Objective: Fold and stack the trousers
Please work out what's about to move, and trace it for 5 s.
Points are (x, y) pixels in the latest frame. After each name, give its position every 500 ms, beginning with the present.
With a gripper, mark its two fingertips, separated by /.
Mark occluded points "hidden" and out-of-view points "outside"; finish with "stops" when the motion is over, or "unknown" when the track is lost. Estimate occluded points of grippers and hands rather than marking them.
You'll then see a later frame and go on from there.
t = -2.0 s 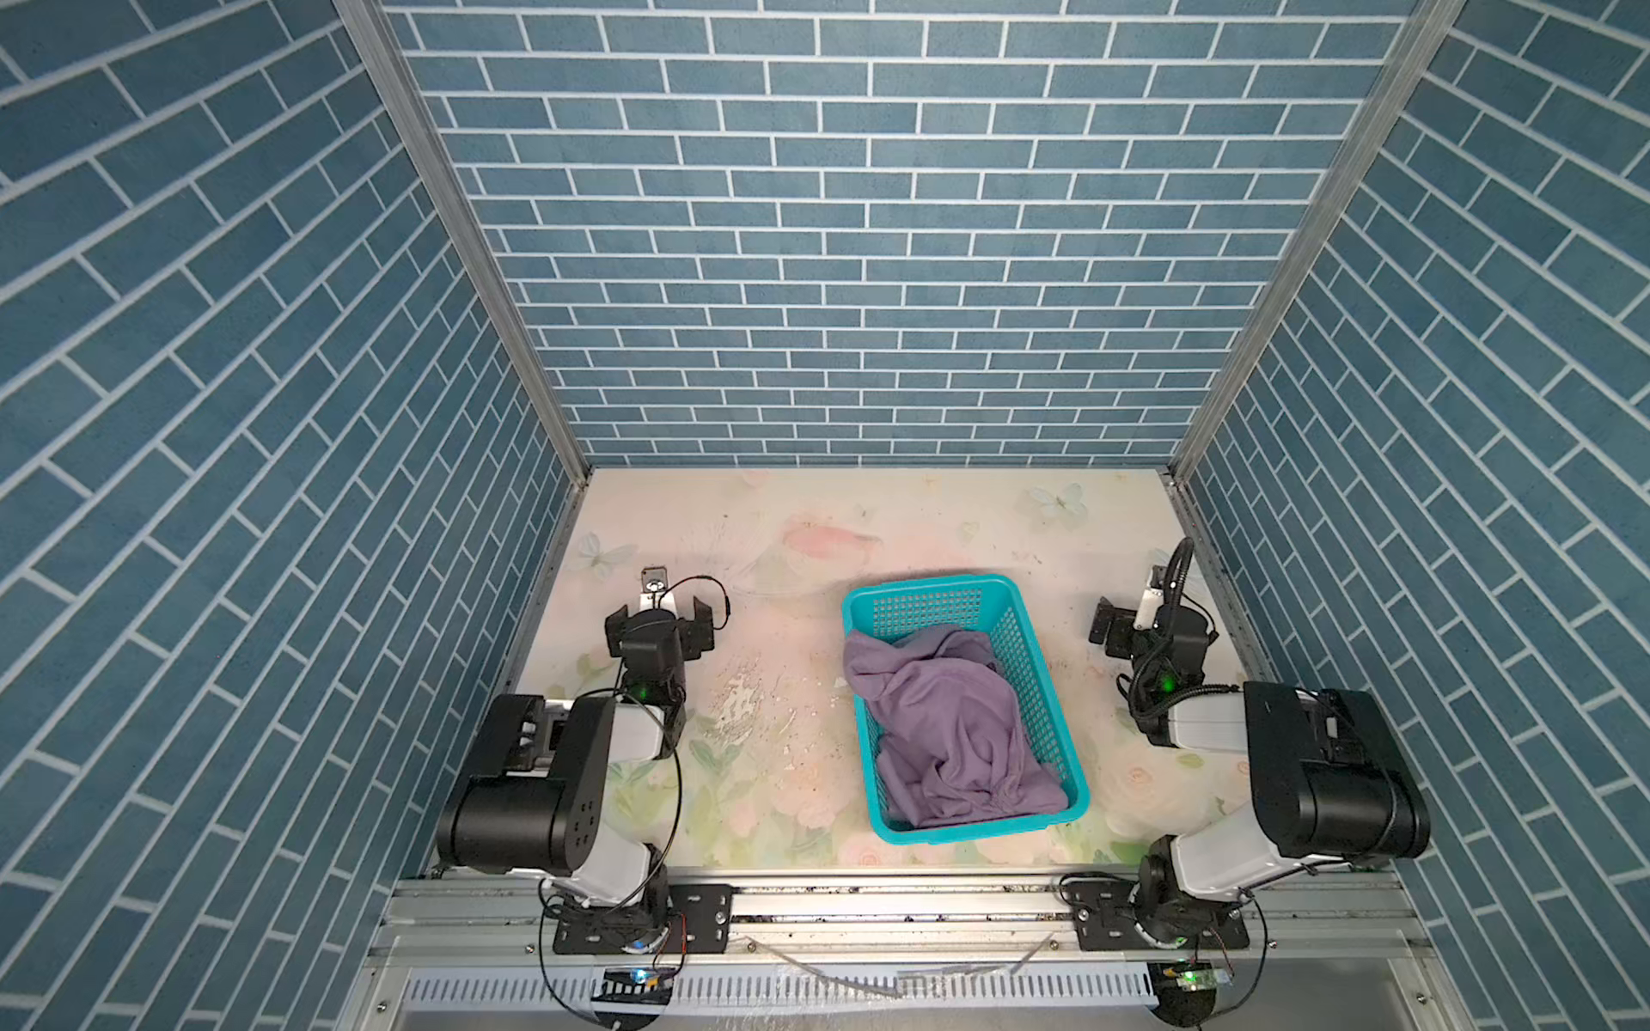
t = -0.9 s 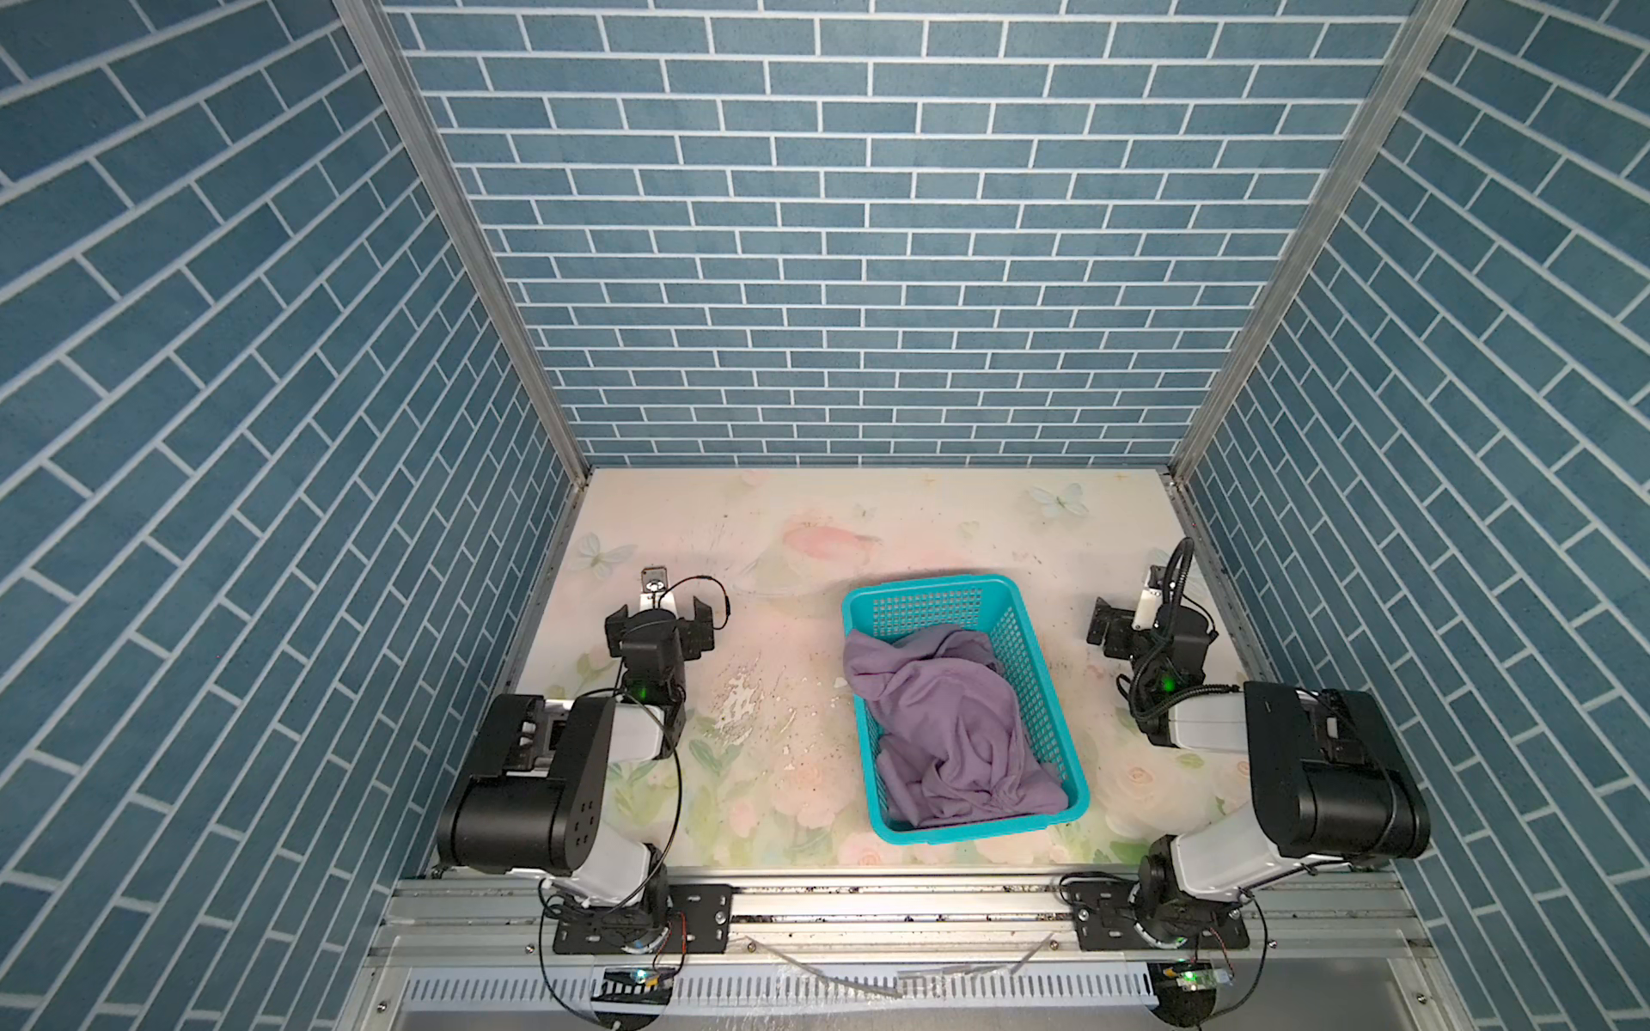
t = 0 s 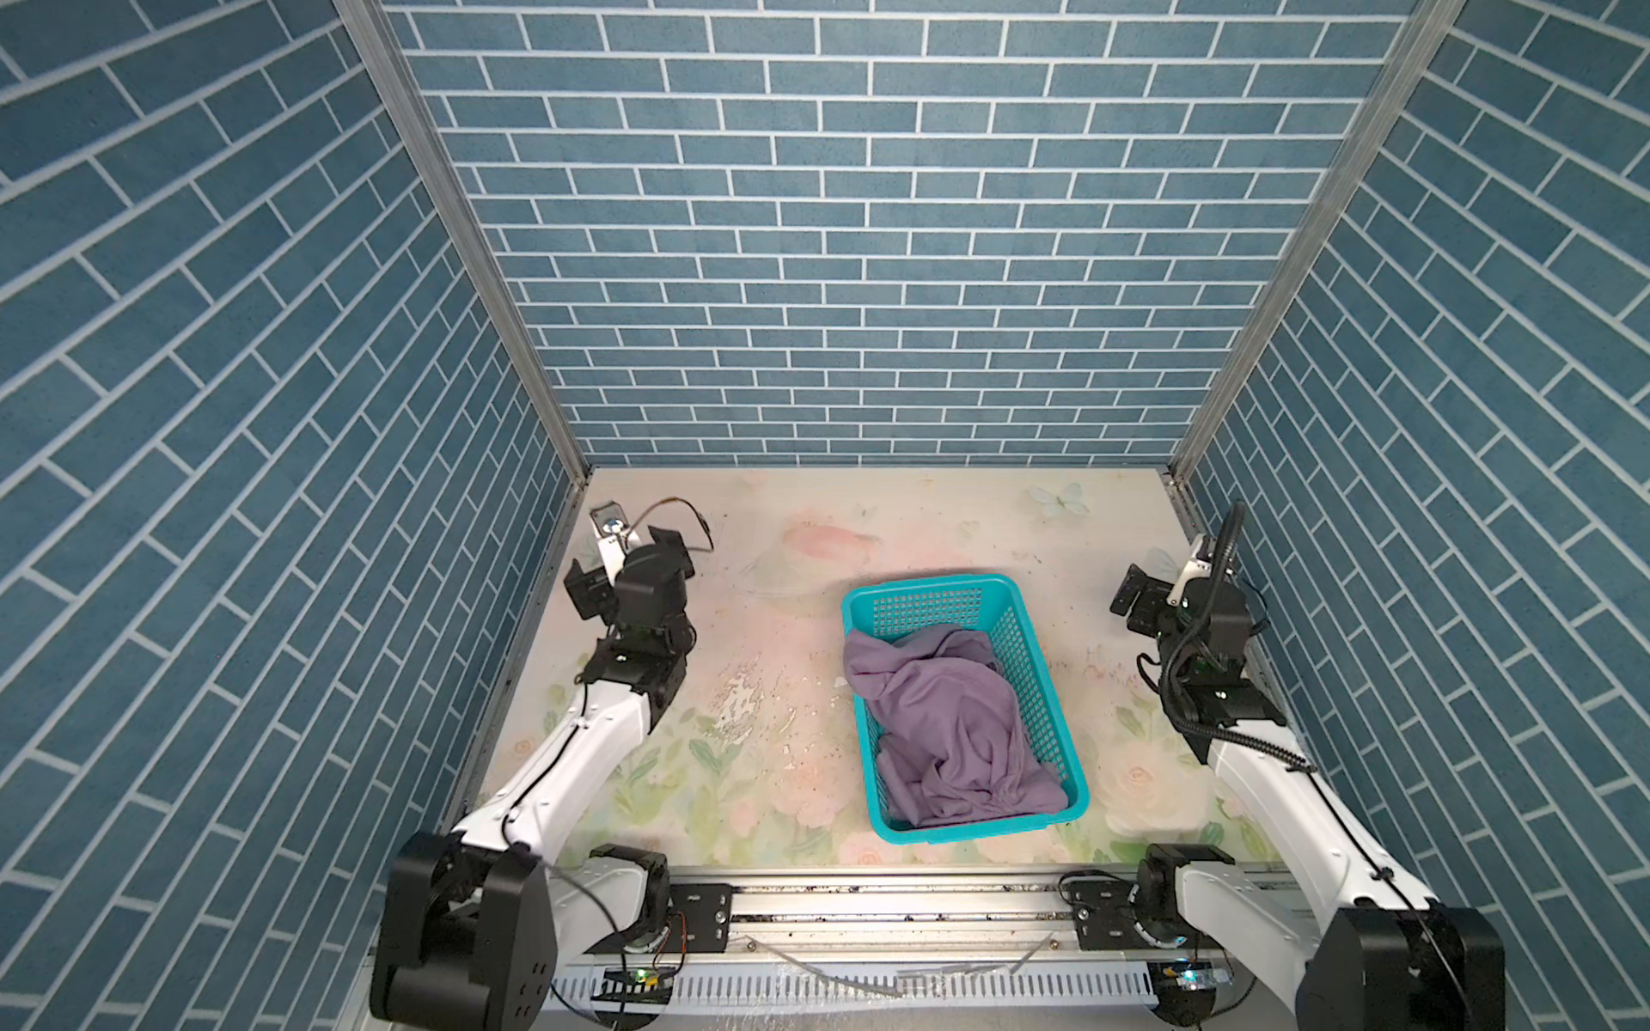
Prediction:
teal plastic basket: (962, 706) (962, 706) (957, 710) (970, 699) (974, 696) (974, 696) (1006, 660) (1018, 650) (1072, 644) (1119, 631) (1119, 619)
purple trousers: (951, 727) (951, 727) (945, 730) (959, 718) (964, 714) (964, 714) (991, 666) (1002, 652) (1047, 644) (1080, 637) (1085, 564)
left gripper: (577, 567)/(676, 539) (614, 598)/(691, 606) (762, 627)/(795, 614) (889, 592)/(901, 575) (880, 535)/(895, 508) (794, 629)/(818, 607) (817, 649)/(836, 626) (865, 658)/(876, 637) (949, 670)/(959, 647) (959, 598)/(969, 575) (799, 603)/(820, 577)
right gripper: (1127, 577)/(1212, 593) (1055, 634)/(1085, 660) (1028, 626)/(1048, 651) (1035, 601)/(1049, 631) (1057, 627)/(1072, 655) (1060, 640)/(1071, 653) (1112, 646)/(1122, 656) (1131, 640)/(1143, 655) (1111, 642)/(1129, 670) (1065, 639)/(1083, 657) (1080, 510)/(1088, 521)

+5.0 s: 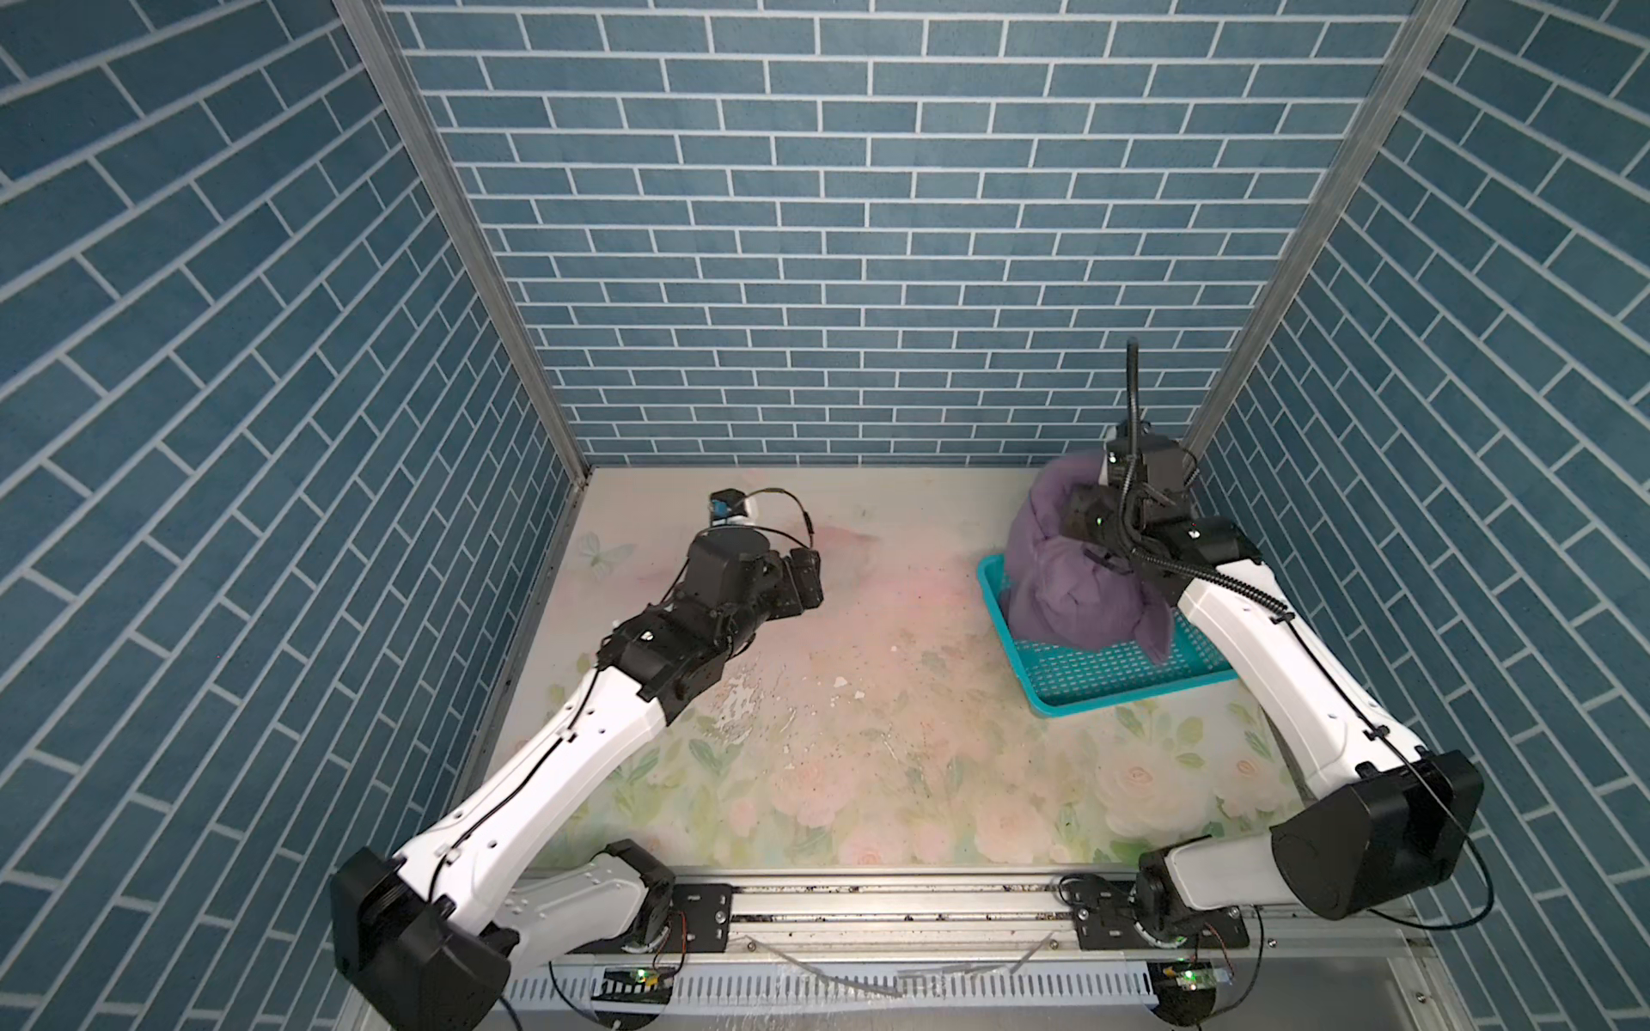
teal plastic basket: (1119, 619) (1119, 619) (1119, 619) (1123, 616) (1132, 604) (1138, 535) (1132, 494) stops
purple trousers: (1085, 564) (895, 549) (871, 637) (871, 637) (871, 637) (871, 637) (871, 637) (871, 637) (875, 629) (893, 590) (844, 632)
left gripper: (799, 603)/(820, 577) (735, 613)/(763, 593) (760, 617)/(786, 594) (795, 620)/(818, 594) (802, 616)/(825, 591) (804, 618)/(827, 595) (804, 616)/(827, 595) (811, 616)/(834, 595) (850, 612)/(871, 595) (900, 538)/(910, 529) (829, 553)/(843, 537)
right gripper: (1080, 510)/(1088, 521) (866, 536)/(874, 546) (914, 587)/(934, 614) (993, 623)/(1010, 647) (997, 634)/(1009, 646) (1014, 556)/(1027, 566) (1013, 510)/(1027, 521) (1004, 490)/(1019, 512) (986, 511)/(1002, 542) (1020, 592)/(1035, 623) (987, 591)/(1002, 619)

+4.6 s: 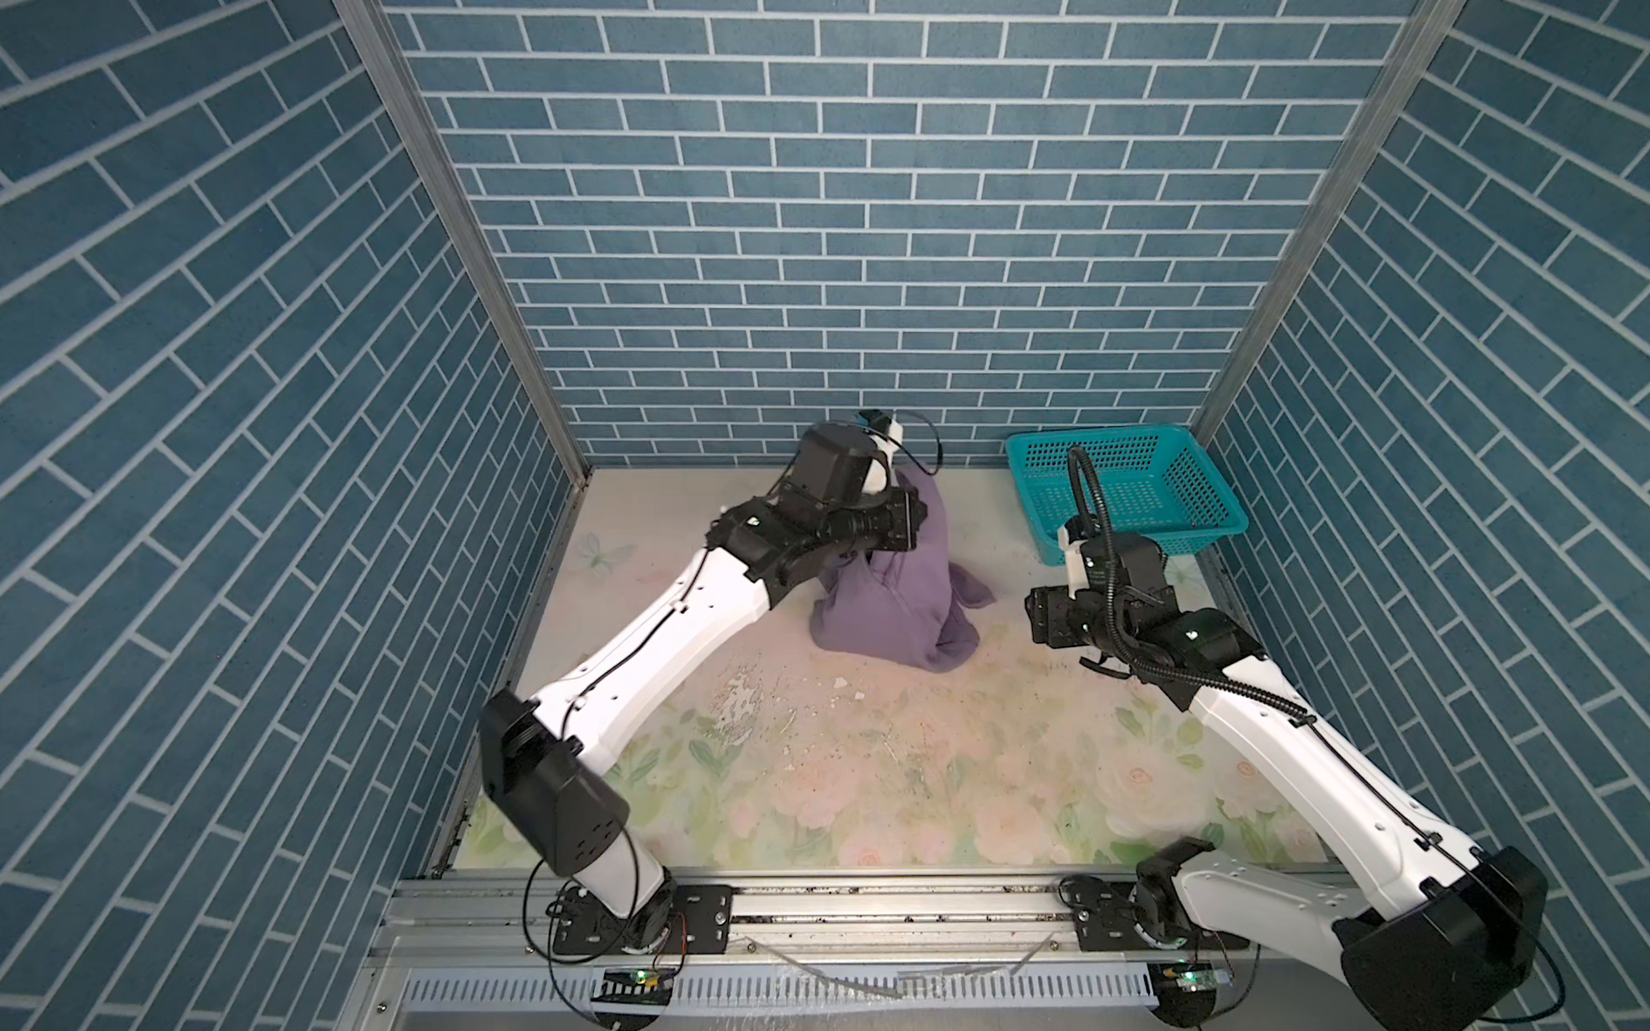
purple trousers: (897, 583) (830, 644) (768, 701) (768, 701) (768, 701) (788, 693) (817, 679) (842, 663) (866, 648) stops
left gripper: (910, 523)/(918, 515) (809, 561)/(825, 542) (722, 603)/(745, 575) (839, 713)/(857, 689) (848, 739)/(873, 735) (883, 691)/(895, 687) (884, 644)/(892, 636) (800, 643)/(809, 634) (715, 642)/(726, 632) (732, 619)/(752, 599) (797, 588)/(817, 575)
right gripper: (1026, 608)/(1041, 639) (977, 587)/(992, 614) (930, 568)/(946, 591) (929, 578)/(944, 604) (972, 588)/(988, 613) (985, 585)/(1000, 612) (1001, 581)/(1017, 610) (1017, 577)/(1033, 608) (1033, 573)/(1049, 606) (1022, 582)/(1037, 613) (1003, 603)/(1016, 629)

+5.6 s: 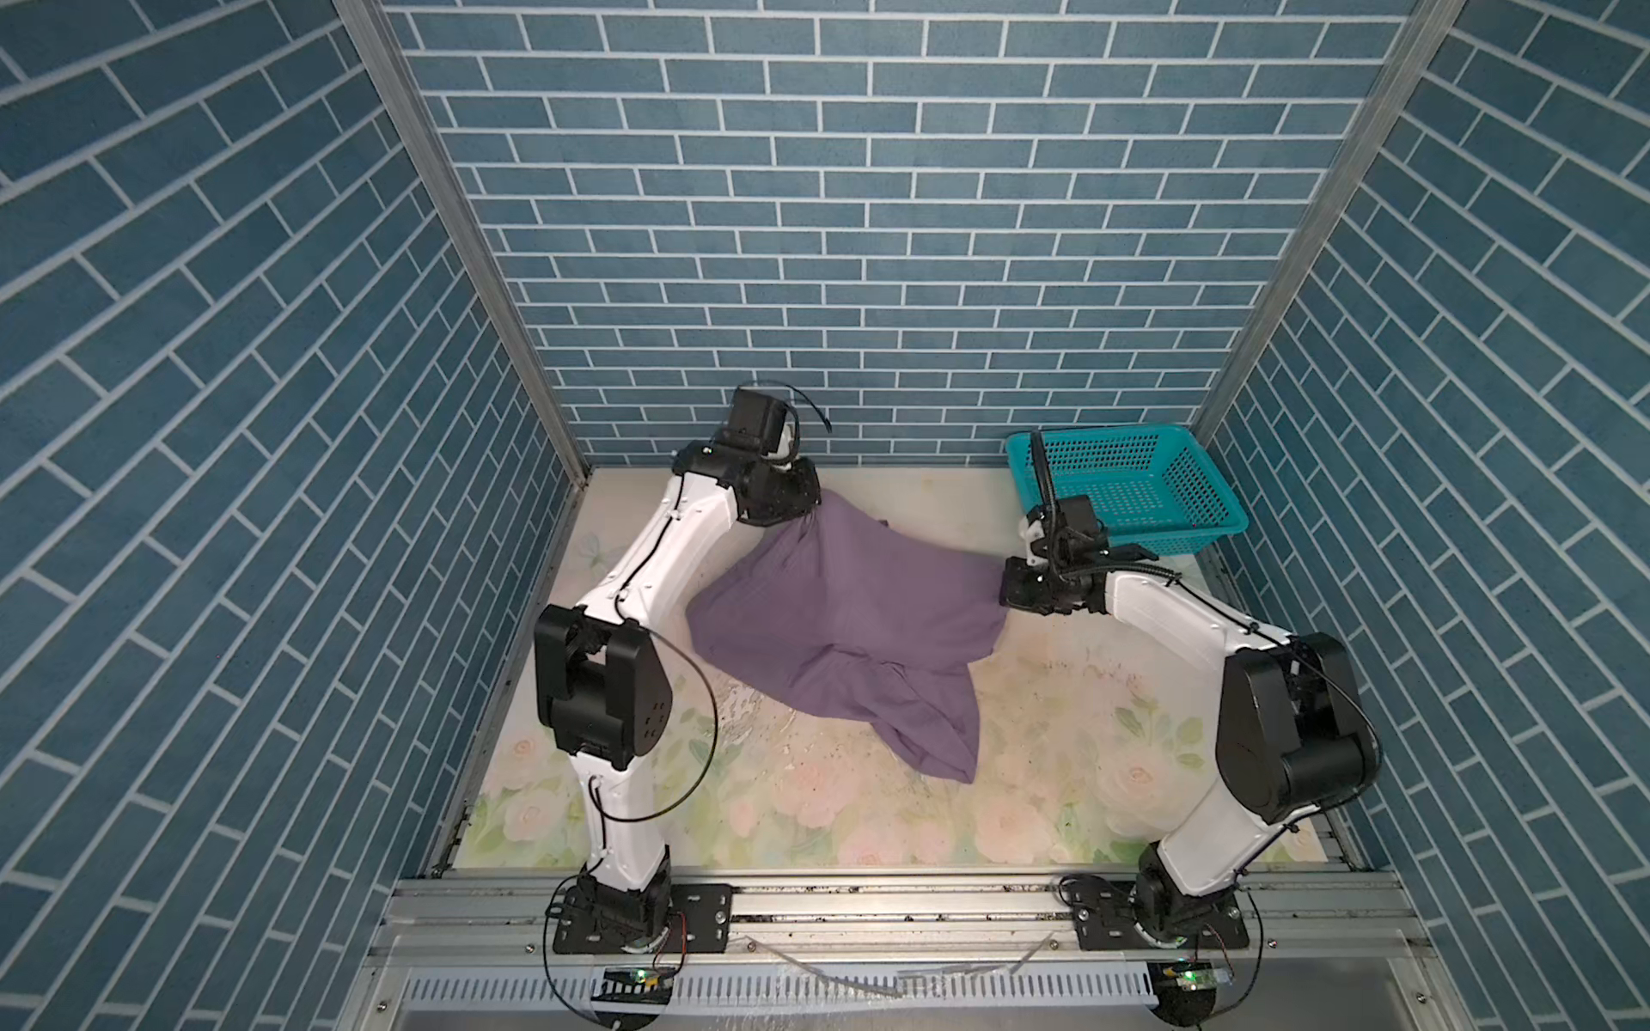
purple trousers: (858, 619) (891, 579) (854, 644) (826, 661) (809, 673) stops
left gripper: (809, 503)/(817, 495) (739, 498)/(745, 489) (668, 624)/(676, 616) (642, 652)/(655, 640) (654, 651)/(678, 632) (688, 630)/(713, 613) (714, 615)/(741, 601) (728, 604)/(757, 592) (725, 601)/(753, 591) (725, 596)/(735, 591) (690, 584)/(699, 578)
right gripper: (1003, 588)/(1008, 598) (1031, 555)/(1036, 566) (962, 637)/(972, 653) (918, 633)/(935, 659) (930, 599)/(945, 624) (952, 607)/(968, 631) (979, 616)/(994, 639) (970, 603)/(984, 626) (907, 556)/(918, 579) (881, 544)/(888, 562) (932, 531)/(937, 541)

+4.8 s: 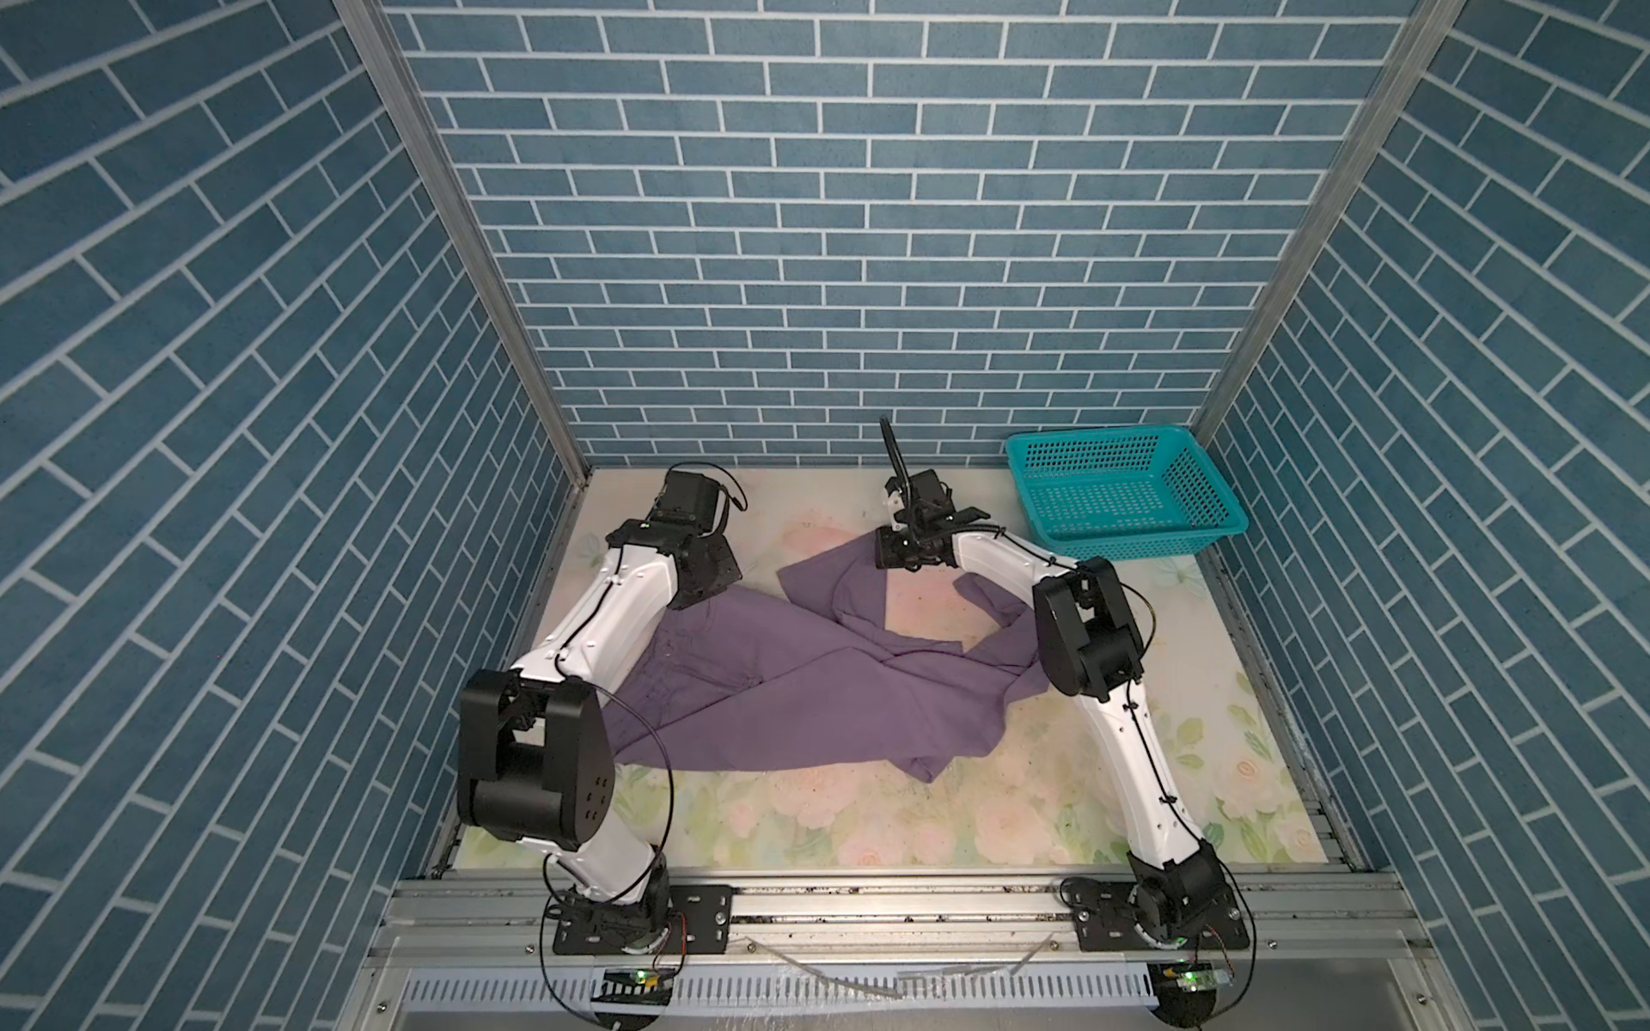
purple trousers: (815, 673) (797, 660) (823, 666) (844, 652) (831, 641) (826, 651) (825, 652) (825, 652) (825, 650) (841, 656) (851, 662)
left gripper: (714, 585)/(725, 580) (652, 583)/(660, 575) (641, 586)/(649, 578) (637, 564)/(645, 557) (657, 543)/(670, 532) (687, 546)/(716, 526) (865, 654)/(892, 631) (970, 712)/(995, 691) (1010, 716)/(1024, 705) (1069, 683)/(1078, 677) (1085, 693)/(1116, 699)
right gripper: (876, 544)/(882, 554) (1016, 510)/(1021, 521) (1176, 593)/(1181, 604) (1185, 579)/(1191, 590) (1138, 552)/(1148, 567) (1128, 552)/(1150, 578) (1044, 639)/(1058, 667) (1038, 610)/(1050, 634) (1053, 580)/(1062, 593) (1078, 569)/(1085, 579) (1070, 577)/(1090, 606)

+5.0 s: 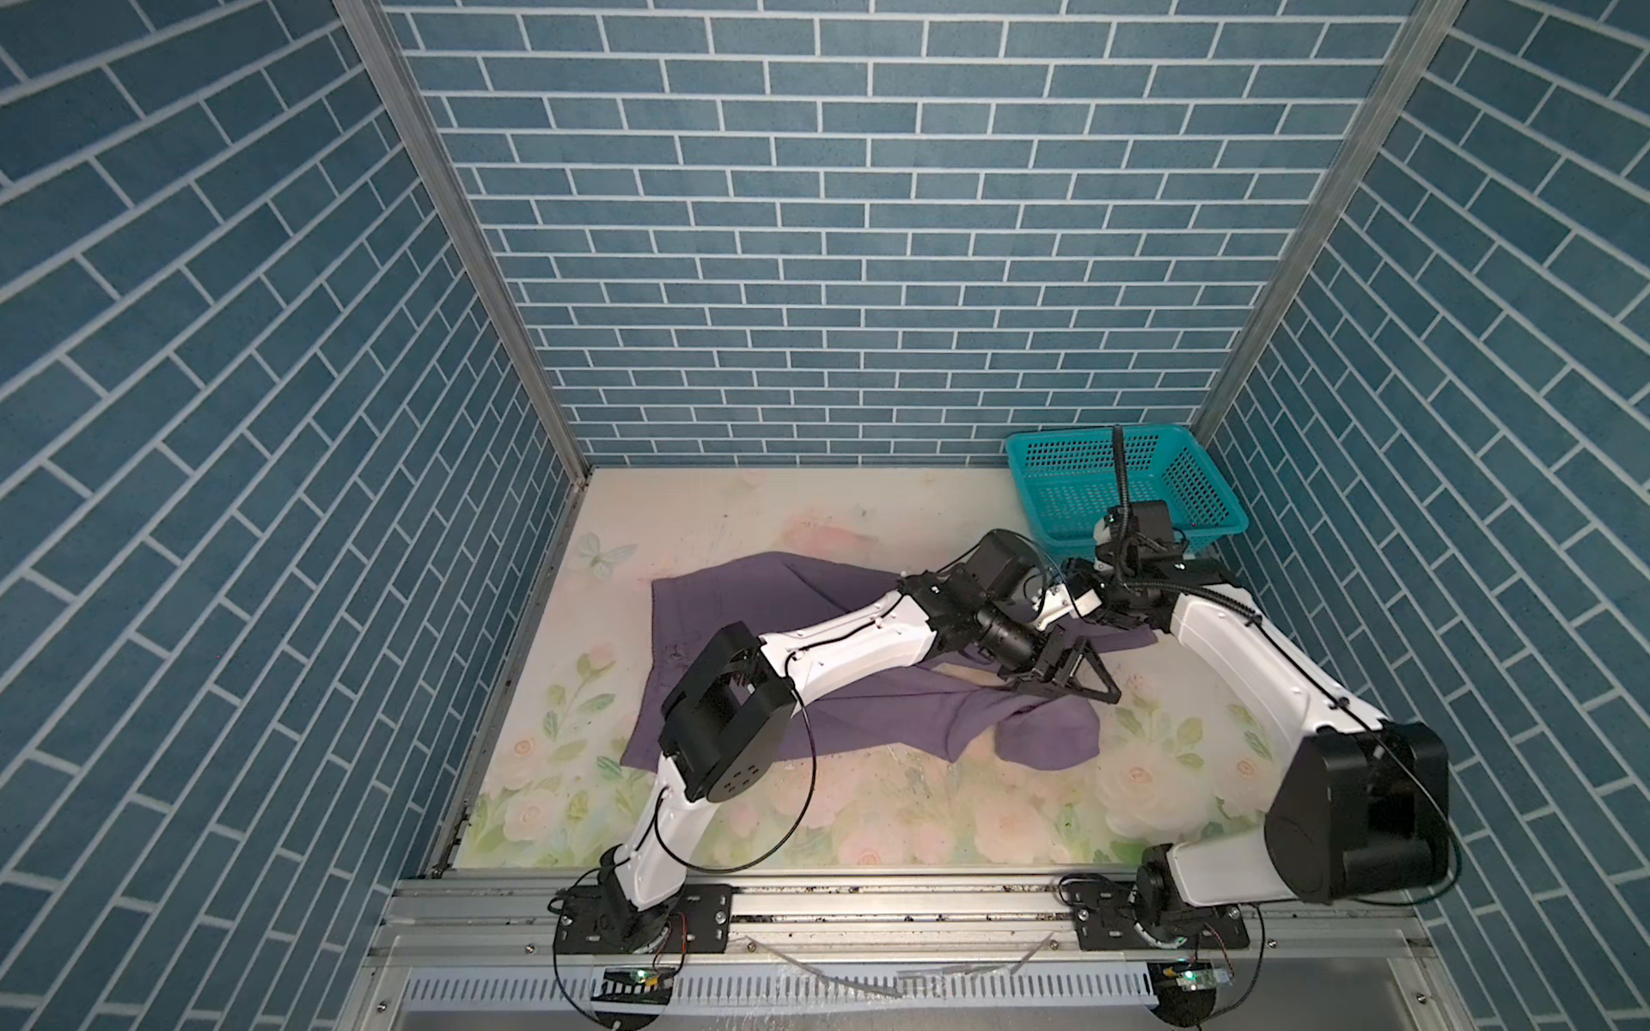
purple trousers: (851, 662) (861, 675) (861, 675) (868, 668) (886, 668) (890, 668) (874, 665) (876, 668) (876, 668) (873, 672) (866, 680)
left gripper: (1085, 693)/(1116, 699) (920, 639)/(949, 629) (737, 714)/(768, 693) (672, 713)/(717, 688) (675, 684)/(693, 673) (660, 650)/(670, 642) (641, 634)/(651, 627) (641, 683)/(672, 661) (638, 729)/(671, 702) (625, 750)/(653, 726) (604, 754)/(624, 738)
right gripper: (1070, 577)/(1090, 606) (1062, 673)/(1083, 696) (1049, 680)/(1060, 691) (1148, 641)/(1155, 651) (1233, 646)/(1239, 656) (1230, 629)/(1235, 639) (1200, 659)/(1207, 669) (1164, 678)/(1183, 704) (1045, 696)/(1058, 724) (993, 728)/(1003, 753) (986, 769)/(996, 789)

